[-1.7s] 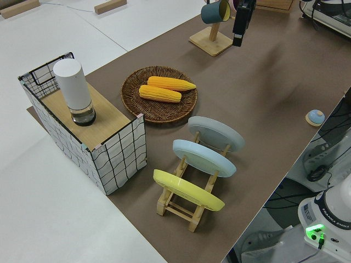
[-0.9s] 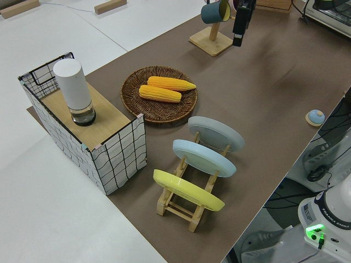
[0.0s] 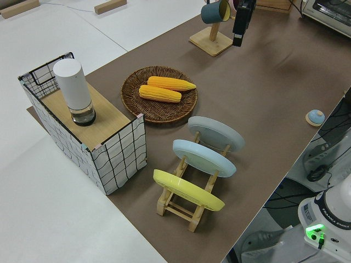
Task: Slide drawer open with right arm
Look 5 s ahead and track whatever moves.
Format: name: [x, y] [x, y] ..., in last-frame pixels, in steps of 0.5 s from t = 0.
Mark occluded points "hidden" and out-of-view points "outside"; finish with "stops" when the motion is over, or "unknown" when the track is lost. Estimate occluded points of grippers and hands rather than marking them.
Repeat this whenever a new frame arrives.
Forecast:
wooden drawer: hidden hidden hidden hidden hidden hidden [277, 1] [279, 2] [282, 2] [283, 2] [285, 3]

